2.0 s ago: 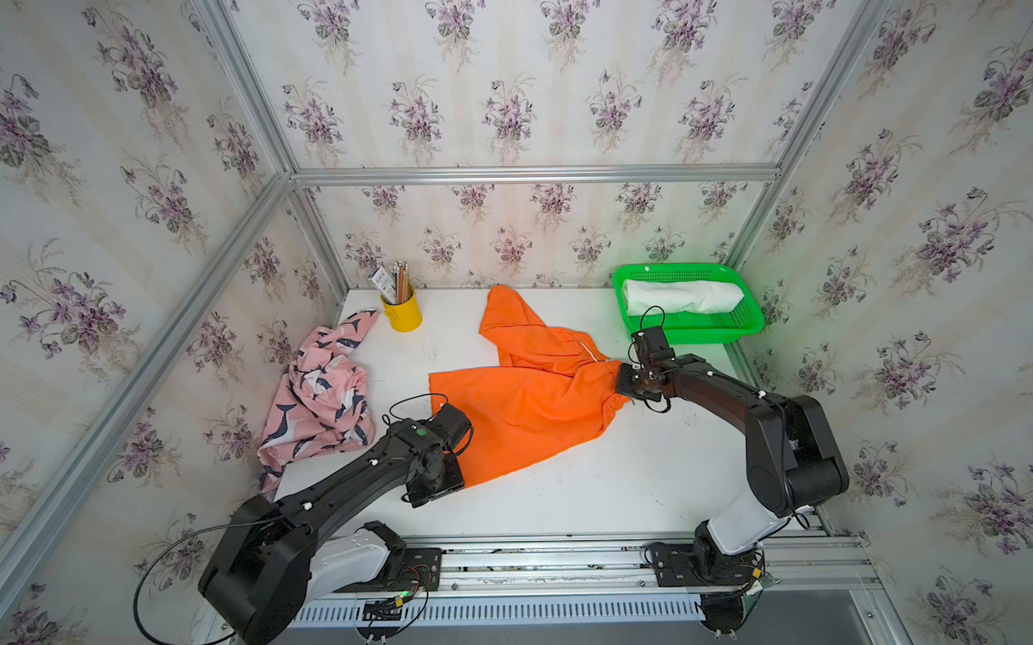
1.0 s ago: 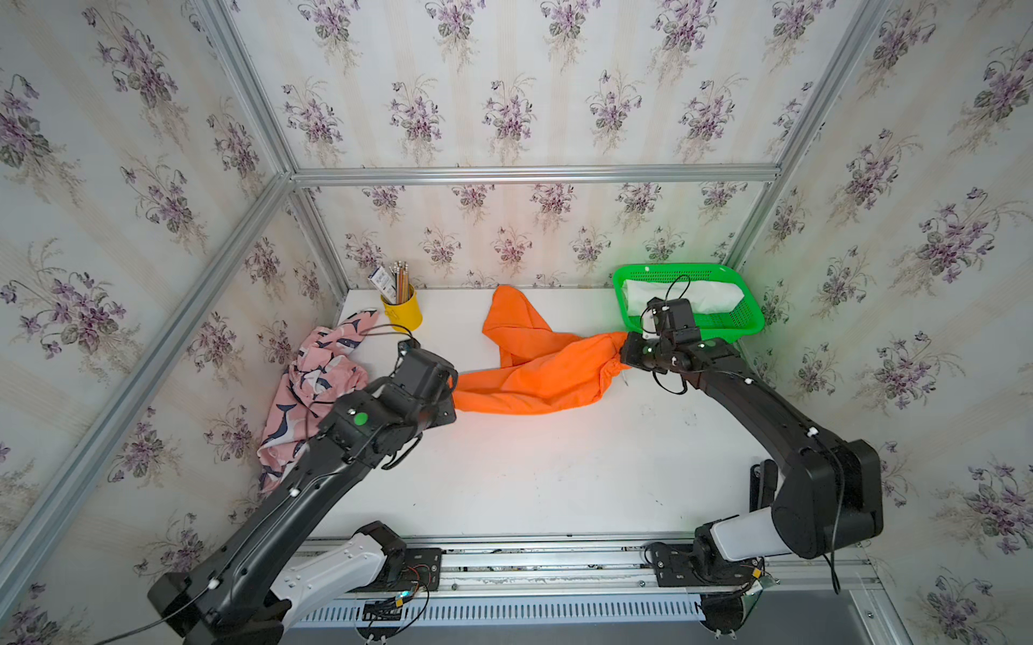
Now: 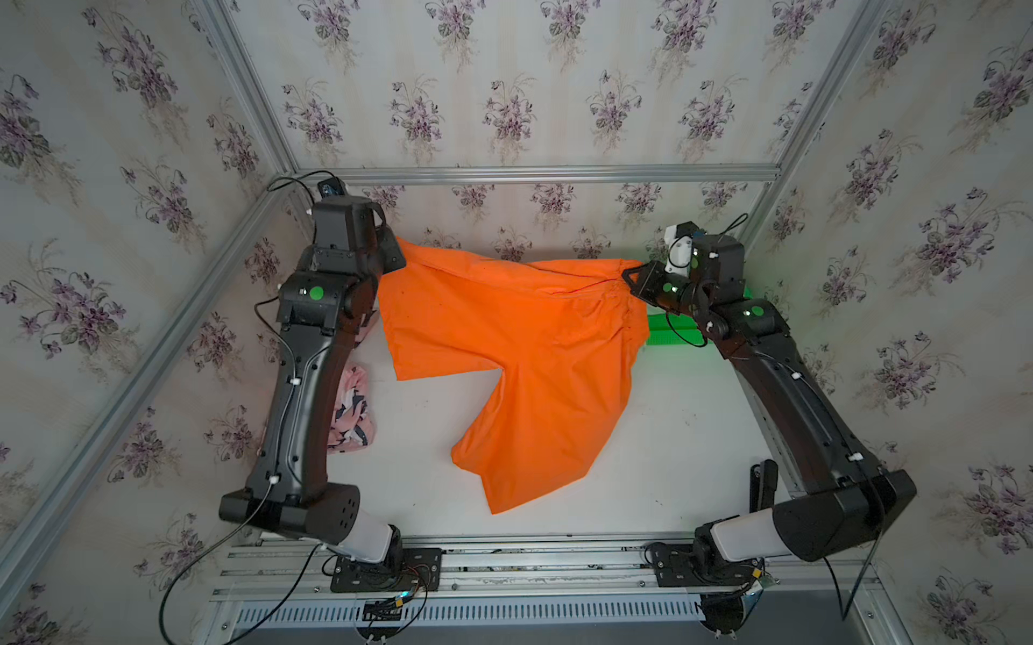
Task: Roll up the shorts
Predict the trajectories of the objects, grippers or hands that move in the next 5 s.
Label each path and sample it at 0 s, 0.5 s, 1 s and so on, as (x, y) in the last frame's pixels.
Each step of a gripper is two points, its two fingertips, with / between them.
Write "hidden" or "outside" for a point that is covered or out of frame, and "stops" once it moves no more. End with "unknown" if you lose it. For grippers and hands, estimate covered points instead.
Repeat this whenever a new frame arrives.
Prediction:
orange shorts: (525, 352) (511, 344) (498, 361) (495, 413) (504, 388) (510, 387) (510, 387) (511, 387) (516, 389) (526, 399) (524, 404)
robot's left gripper: (371, 239)/(373, 238) (326, 181)/(327, 180) (373, 390)/(374, 389) (397, 392)/(399, 391) (419, 334)/(435, 327) (439, 372)/(461, 368) (456, 431)/(471, 429) (455, 444)/(469, 442) (457, 432)/(471, 430) (485, 371)/(496, 368) (470, 329)/(486, 328)
robot's right gripper: (626, 272)/(627, 273) (630, 214)/(632, 215) (609, 414)/(610, 415) (605, 433)/(606, 434) (601, 360)/(618, 376) (586, 361)/(606, 366) (550, 403)/(568, 401) (561, 326)/(578, 327) (586, 366)/(602, 366) (574, 430)/(590, 430) (550, 408)/(566, 407)

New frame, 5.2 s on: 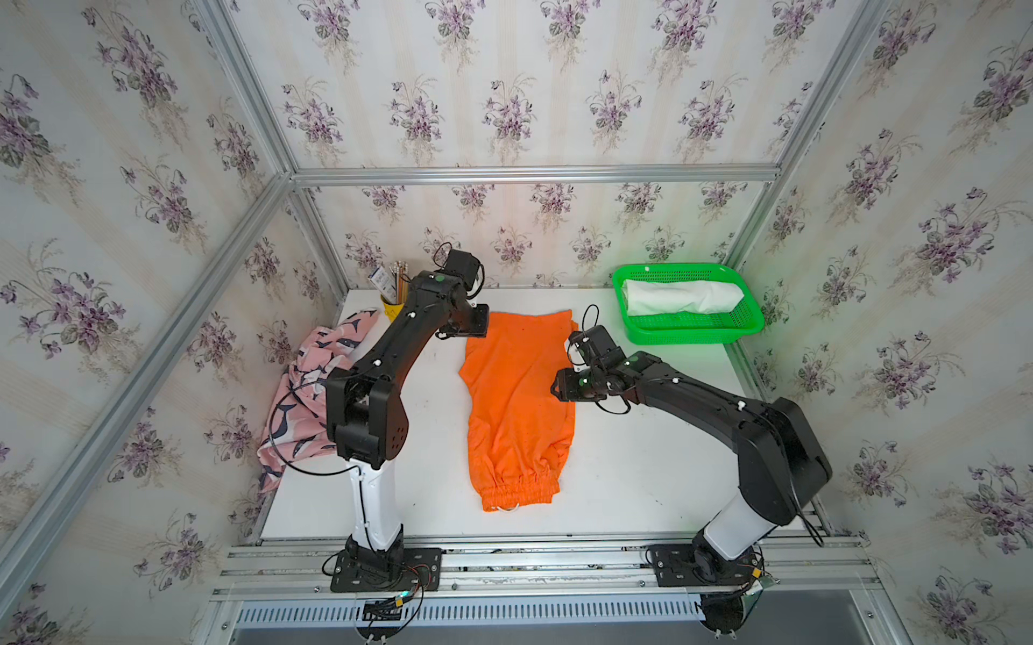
robot's left gripper: (469, 332)/(486, 332) (493, 438)/(511, 440) (514, 427)/(533, 432) (550, 469)/(567, 487) (548, 479)/(564, 500) (542, 481)/(548, 488) (532, 469)/(534, 471) (529, 479)/(531, 480) stops
robot's right gripper: (551, 391)/(567, 391) (554, 360)/(567, 363) (579, 349)/(591, 353) (608, 342)/(621, 347) (623, 345)/(636, 350) (623, 339)/(635, 345) (616, 339)/(627, 344) (585, 327)/(596, 334) (584, 321)/(592, 326) (584, 332)/(593, 337) (585, 331)/(586, 331)

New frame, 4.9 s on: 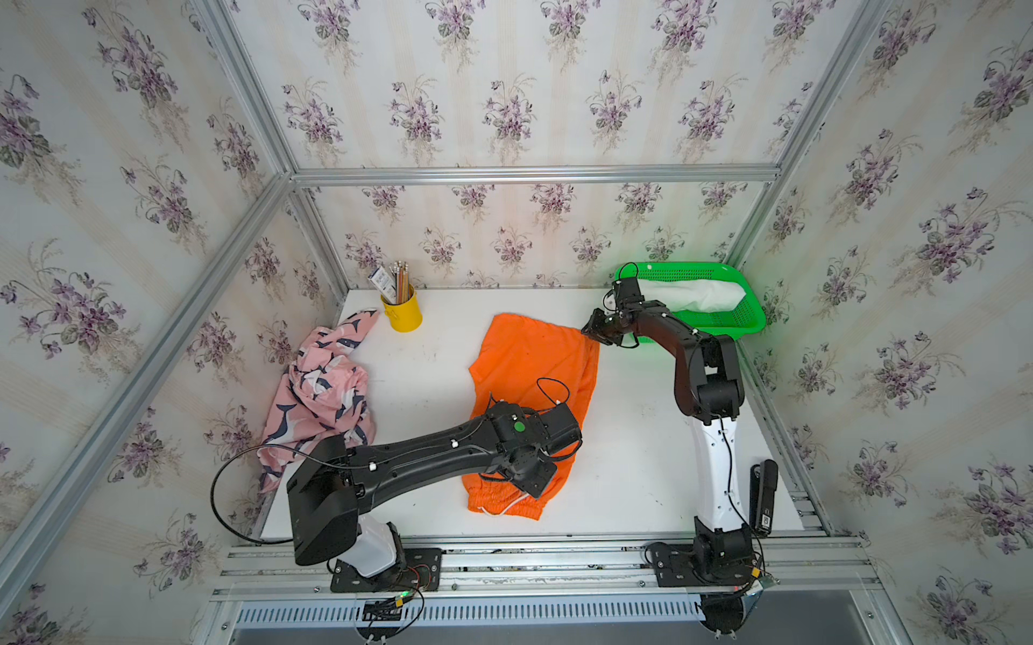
orange shorts: (528, 411) (528, 412) (528, 413) (528, 404) (528, 385) (529, 382) (529, 382) (529, 382) (529, 376) stops
robot's left gripper: (528, 479)/(530, 480) (522, 492)/(524, 494) (515, 472)/(535, 487) (485, 478)/(502, 484) (505, 435)/(521, 438) (476, 436)/(498, 436) (476, 462)/(503, 459) (492, 469)/(507, 466) (503, 446)/(508, 444) stops
robot's right gripper: (582, 331)/(589, 335) (590, 314)/(590, 314) (590, 317)/(600, 320) (562, 379)/(567, 380) (555, 332)/(559, 333) (546, 412)/(548, 412) (536, 462)/(536, 462) (534, 461)/(535, 461) (531, 452)/(544, 439) (508, 469)/(527, 433) (515, 452)/(537, 421)

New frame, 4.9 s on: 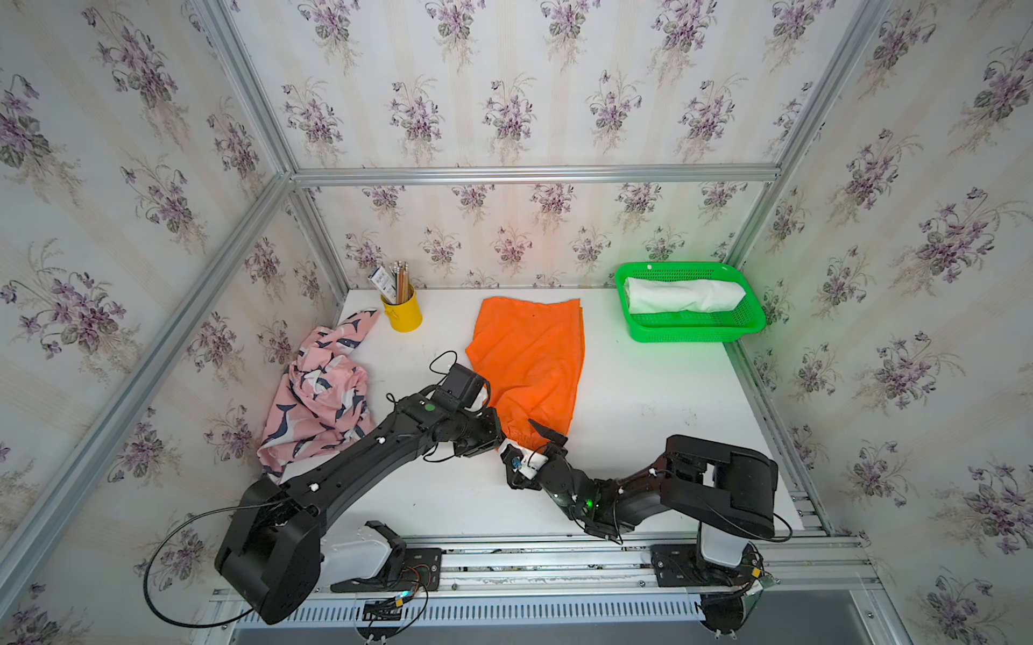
orange shorts: (528, 372) (527, 378) (526, 383) (520, 394) (515, 400) (518, 396) (520, 394) (517, 392) (515, 390) (520, 389) (528, 386)
robot's left gripper: (501, 443)/(507, 441) (501, 448)/(507, 444) (480, 427)/(498, 420) (490, 474)/(497, 472) (464, 449)/(490, 447) (474, 463)/(496, 462) (480, 467)/(489, 466) (480, 460)/(489, 459) (481, 459)/(489, 459) (479, 456)/(488, 456) (459, 442)/(488, 439)
robot's right gripper: (506, 454)/(530, 421) (530, 449)/(540, 433) (529, 460)/(530, 456) (517, 480)/(518, 476) (512, 473)/(513, 470) (512, 467)/(515, 464) (526, 464)/(534, 454) (530, 449)/(531, 448) (518, 445)/(529, 427) (522, 446)/(522, 445) (523, 449)/(524, 448)

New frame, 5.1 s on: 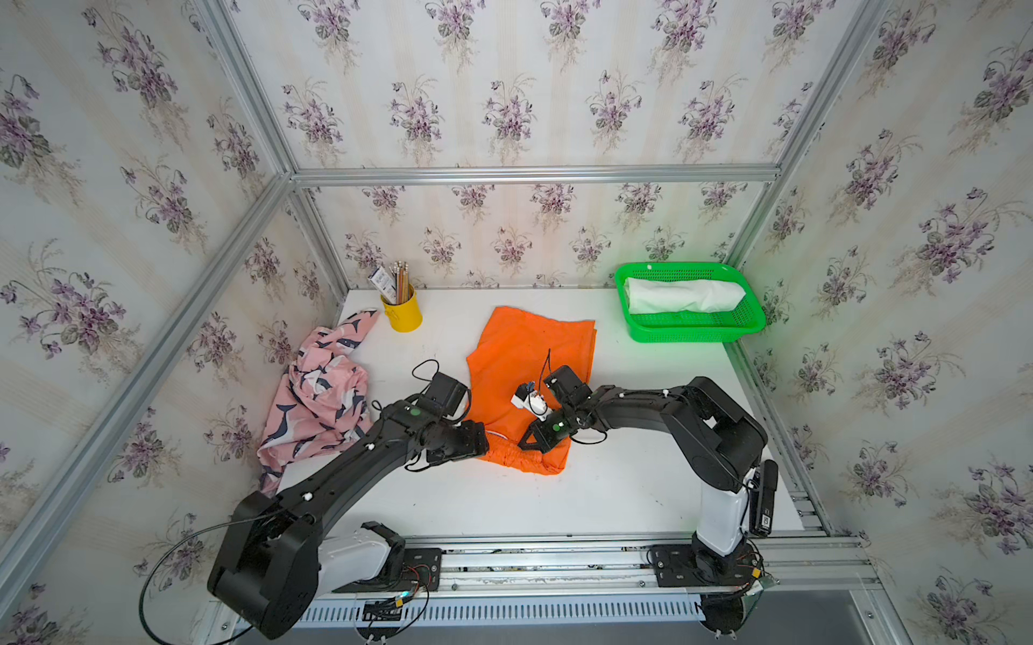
robot's left gripper: (458, 454)/(489, 448) (478, 464)/(500, 447) (484, 454)/(494, 447) (484, 456)/(494, 449) (485, 458)/(499, 448) (453, 443)/(480, 427) (462, 440)/(490, 429) (483, 418)/(497, 415) stops
robot's right gripper: (522, 450)/(522, 449) (521, 456)/(521, 455) (523, 448)/(532, 437) (510, 488)/(520, 456) (518, 460)/(519, 458) (503, 467)/(505, 464) (514, 442)/(516, 442) (516, 435)/(525, 435) (539, 435)/(540, 435) (518, 443)/(531, 424) (521, 445)/(529, 426)

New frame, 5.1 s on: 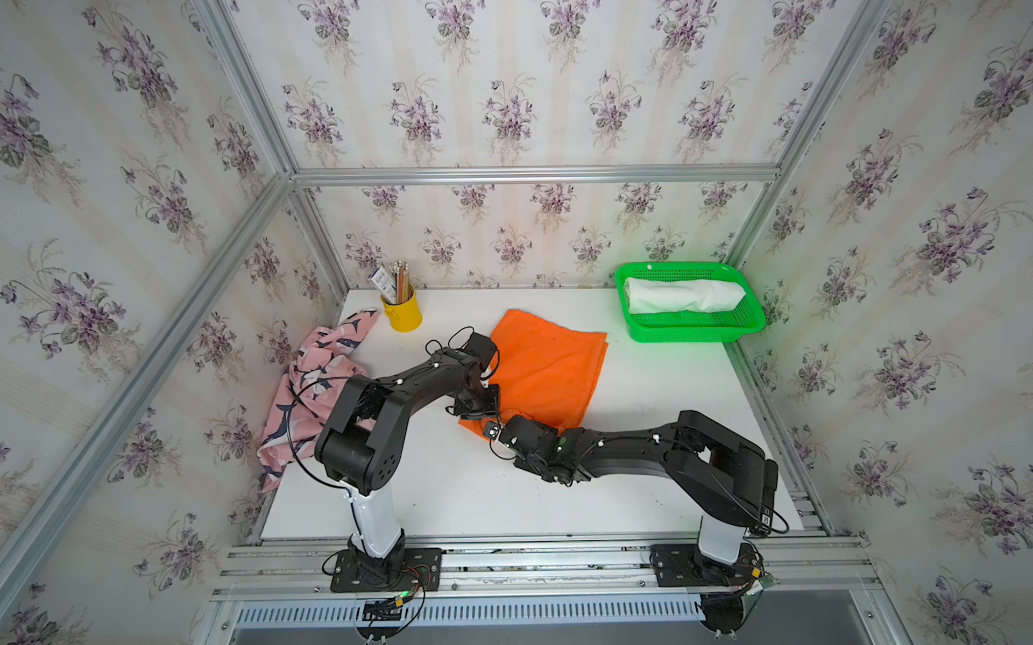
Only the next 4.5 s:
orange shorts: (537, 382) (526, 404) (525, 402) (530, 397) (543, 391) (556, 384) (560, 379) (563, 375) (558, 373) (538, 405)
robot's left gripper: (481, 417)/(498, 416) (464, 400)/(486, 399) (466, 400)/(488, 400) (489, 414)/(504, 415) (490, 422)/(502, 423) (490, 413)/(505, 415) (488, 394)/(504, 395) (487, 396)/(503, 398) (483, 389)/(498, 390) (466, 380)/(485, 381)
robot's right gripper: (524, 440)/(526, 434) (504, 472)/(506, 469) (513, 446)/(517, 447) (522, 436)/(522, 436) (522, 431)/(529, 432) (550, 430)/(550, 430) (542, 425)/(556, 418) (521, 438)/(540, 413) (531, 419)/(532, 418) (509, 455)/(511, 454)

